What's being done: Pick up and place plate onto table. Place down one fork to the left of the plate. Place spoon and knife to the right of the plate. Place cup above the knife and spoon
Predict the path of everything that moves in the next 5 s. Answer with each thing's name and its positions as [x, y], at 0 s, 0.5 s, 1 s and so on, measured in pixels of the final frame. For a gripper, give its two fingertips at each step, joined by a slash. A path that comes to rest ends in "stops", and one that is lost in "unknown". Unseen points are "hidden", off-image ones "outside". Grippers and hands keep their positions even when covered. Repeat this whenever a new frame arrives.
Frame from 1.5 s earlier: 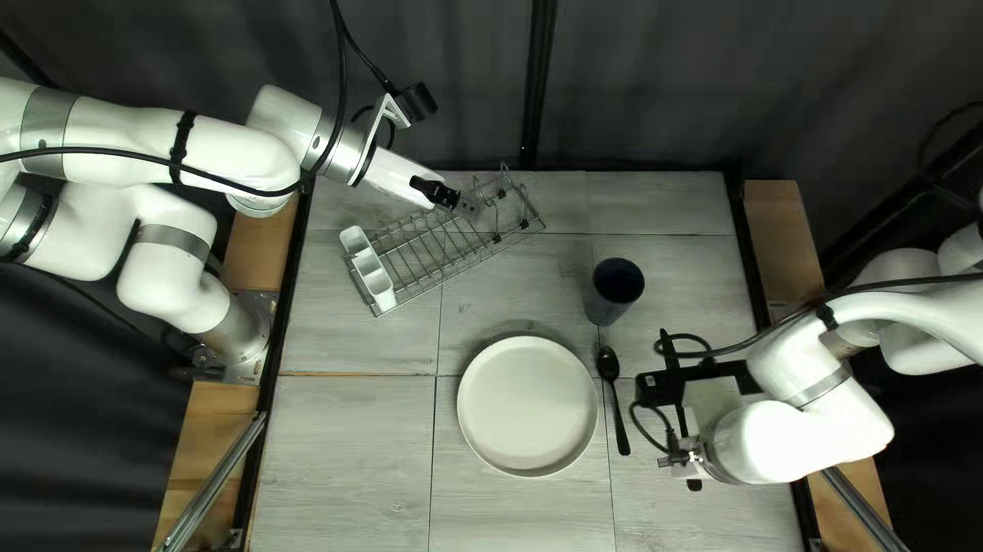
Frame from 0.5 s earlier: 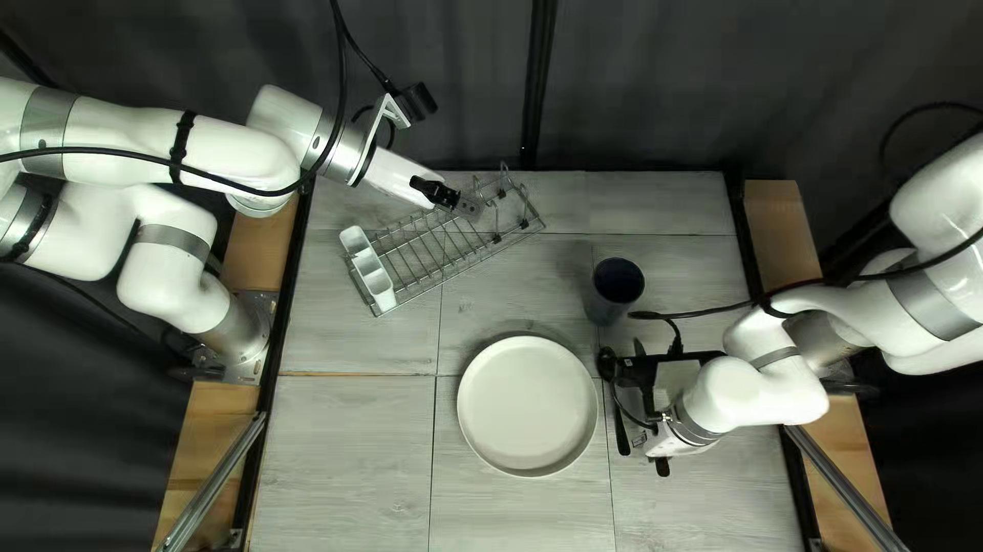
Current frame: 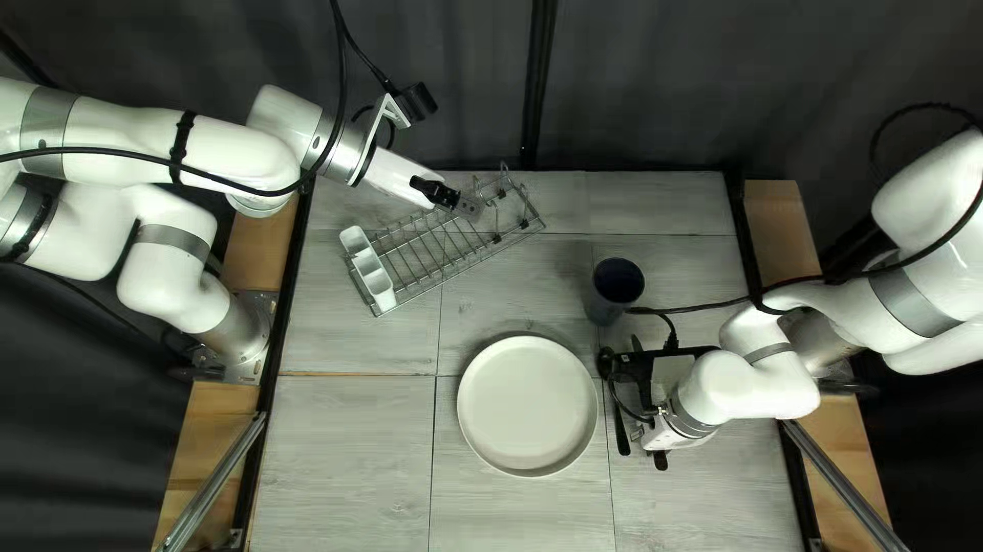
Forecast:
robot's left gripper: [457, 205]/[476, 210] [457, 205]/[476, 210] [457, 205]/[476, 210] [457, 205]/[476, 210] [457, 205]/[476, 210] [457, 205]/[476, 210] [457, 205]/[476, 210] [457, 205]/[476, 210] [459, 204]/[479, 212] [396, 156]/[423, 179] [423, 172]/[463, 204]
robot's right gripper: [654, 444]/[654, 444] [650, 444]/[650, 444] [637, 443]/[661, 441] [636, 439]/[687, 436] [644, 427]/[697, 414] [648, 421]/[698, 403] [674, 365]/[709, 328] [707, 315]/[732, 273] stops

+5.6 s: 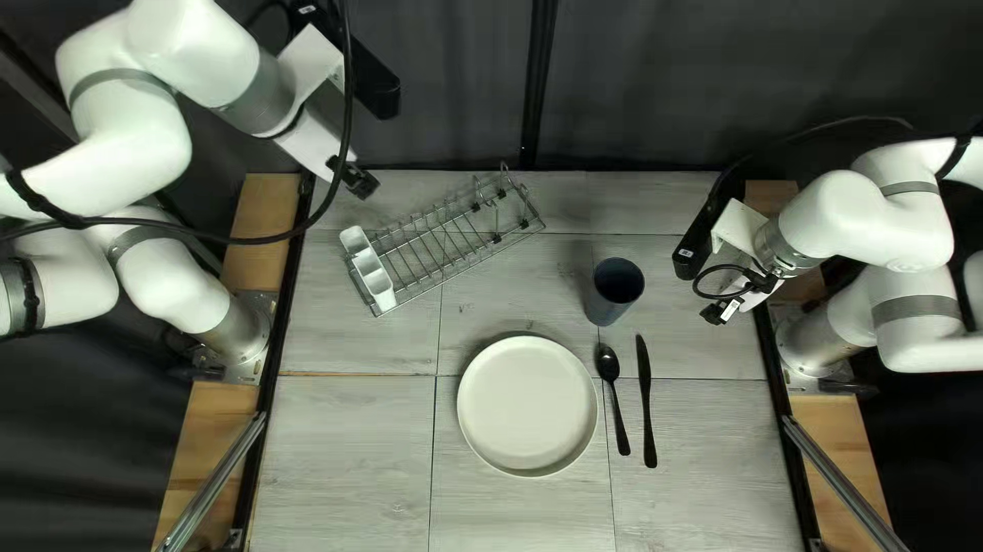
robot's left gripper: [328, 146]/[365, 189] [318, 134]/[347, 183] [316, 125]/[337, 179] [316, 125]/[337, 179] [320, 148]/[341, 202] [345, 182]/[364, 235] [342, 209]/[364, 257] [336, 222]/[358, 267] [338, 236]/[359, 280] [340, 239]/[359, 283] [346, 260]/[346, 260]

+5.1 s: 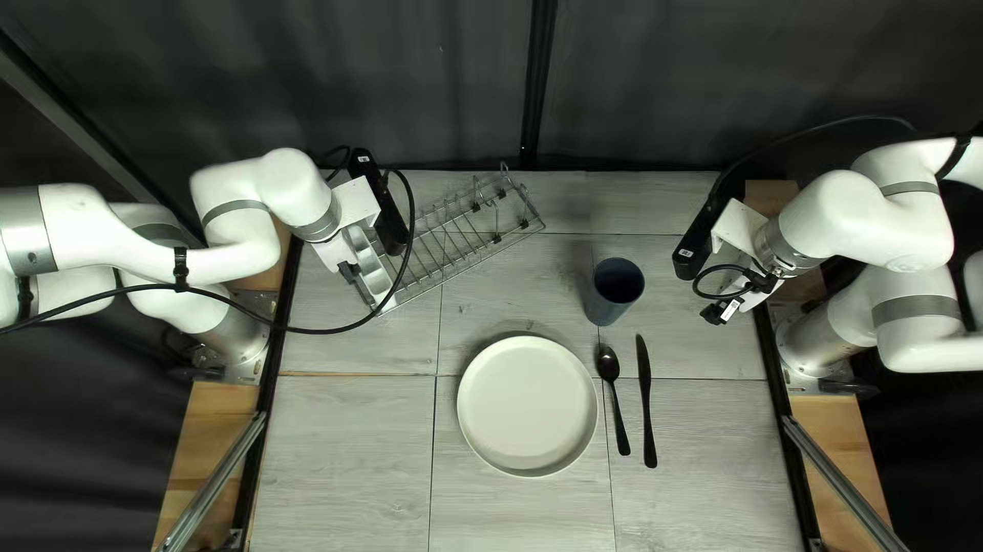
robot's left gripper: [346, 259]/[346, 259] [344, 250]/[344, 250] [349, 237]/[349, 237] [383, 260]/[383, 260] [405, 296]/[405, 296] [428, 318]/[428, 318] [444, 320]/[444, 320] [438, 312]/[438, 312] [430, 283]/[430, 283] [410, 263]/[410, 263] [409, 262]/[409, 262]

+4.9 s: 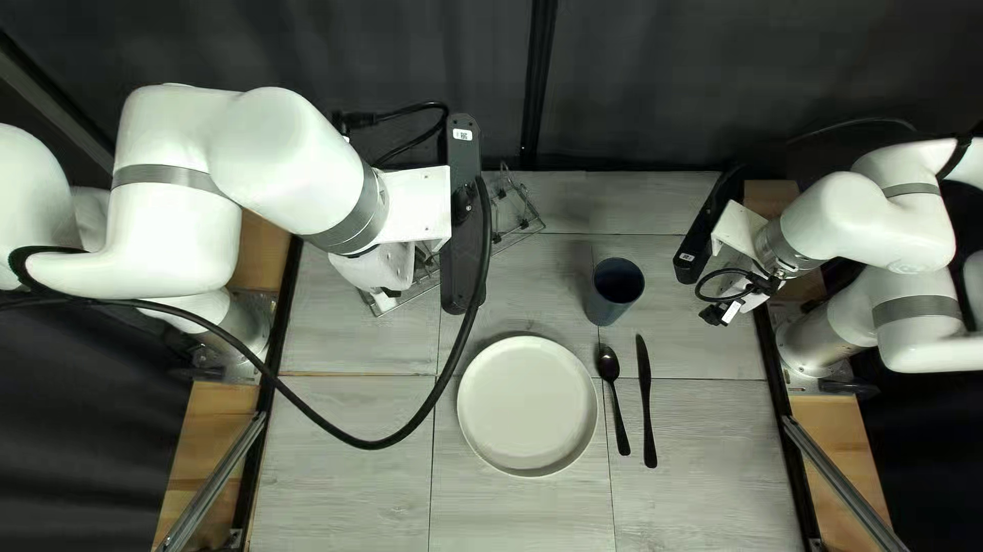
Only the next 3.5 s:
robot's right gripper: [709, 313]/[730, 269] [698, 296]/[708, 249] [649, 279]/[653, 227] [617, 283]/[619, 231] [553, 272]/[552, 218] [516, 269]/[514, 213] [482, 277]/[476, 218] [456, 278]/[447, 219]

